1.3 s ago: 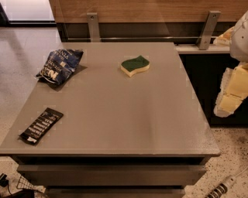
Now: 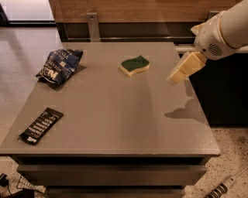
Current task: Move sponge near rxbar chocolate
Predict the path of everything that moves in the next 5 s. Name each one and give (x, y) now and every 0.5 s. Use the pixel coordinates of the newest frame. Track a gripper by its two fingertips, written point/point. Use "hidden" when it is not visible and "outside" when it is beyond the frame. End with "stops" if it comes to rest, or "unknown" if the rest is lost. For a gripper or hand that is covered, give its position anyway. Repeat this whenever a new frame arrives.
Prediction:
green and yellow sponge: (135, 66) (135, 66) (135, 66) (135, 66) (135, 66) (135, 66) (135, 66) (135, 65) (137, 62) stops
white robot gripper with yellow fingers: (169, 81)/(192, 29) (150, 79)/(179, 35) (137, 68)/(174, 32) (136, 68)/(172, 34) (134, 68)/(168, 40) (131, 69)/(164, 47) (128, 71)/(159, 51) (124, 73)/(155, 55) (127, 69)/(146, 60) (129, 68)/(145, 60) (130, 67)/(145, 60)

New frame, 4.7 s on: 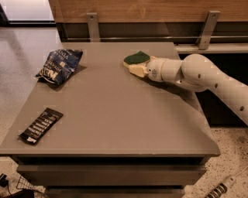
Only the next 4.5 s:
green and yellow sponge: (137, 61) (137, 60) (136, 57) (133, 55) (121, 67) (106, 86) (88, 102) (80, 109) (77, 111) (75, 113)
white robot gripper with yellow fingers: (129, 68)/(145, 60) (130, 67)/(145, 59) (129, 64)/(144, 56) (127, 63)/(141, 53) (117, 77)/(130, 63) (102, 97)/(115, 80) (85, 116)/(97, 94) (77, 122)/(88, 99) (75, 125)/(85, 100) (73, 126)/(84, 101)

